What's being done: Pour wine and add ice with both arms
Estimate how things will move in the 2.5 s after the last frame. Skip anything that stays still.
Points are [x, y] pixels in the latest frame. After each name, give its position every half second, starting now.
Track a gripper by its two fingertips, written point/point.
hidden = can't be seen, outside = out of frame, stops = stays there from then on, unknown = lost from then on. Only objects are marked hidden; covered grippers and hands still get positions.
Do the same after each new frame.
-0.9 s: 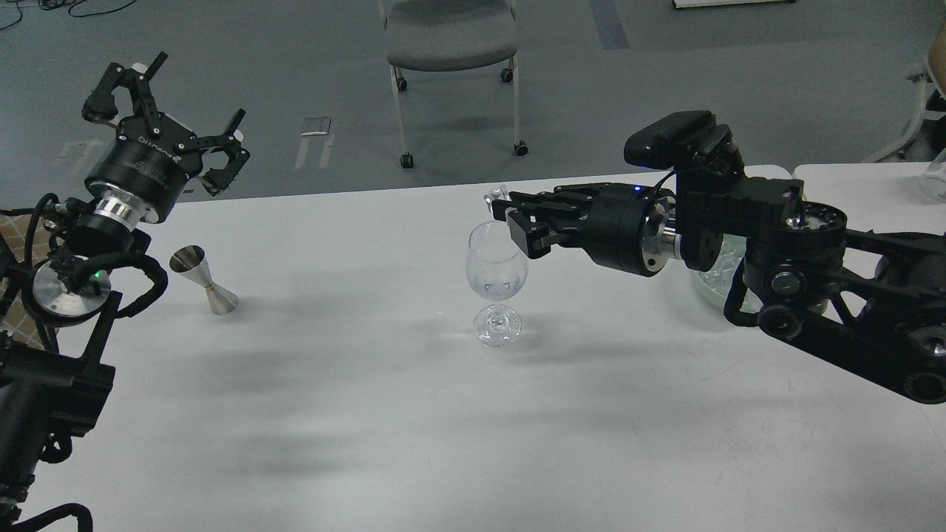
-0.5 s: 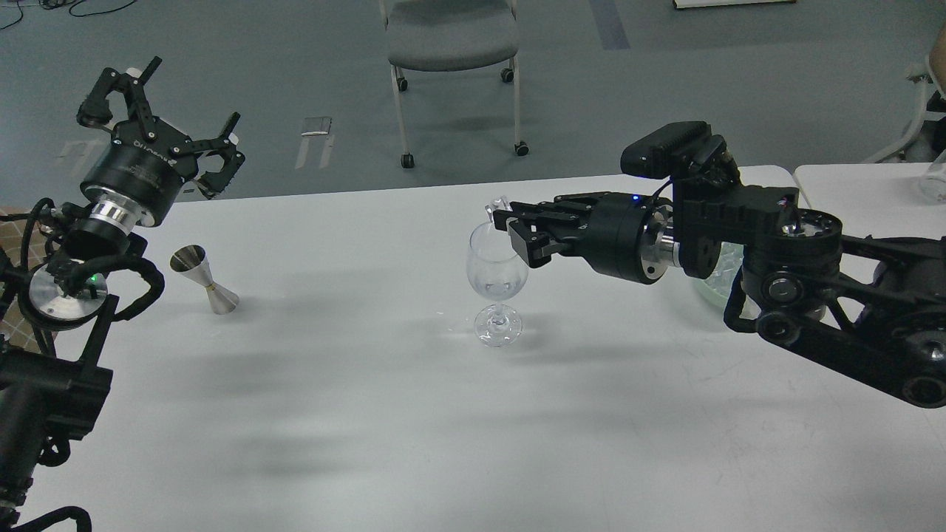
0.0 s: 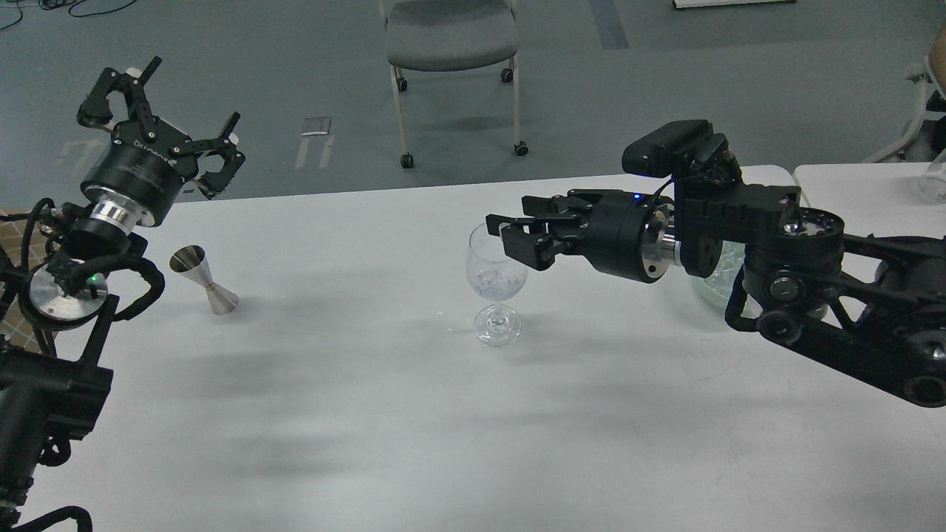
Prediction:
robot's left gripper: [154, 60]/[229, 111] [154, 61]/[228, 112] [148, 65]/[221, 119] [151, 66]/[223, 119] [132, 56]/[210, 103] unknown
robot's right gripper: [490, 230]/[523, 212] [508, 94]/[567, 82] outside outside outside/[766, 0] unknown

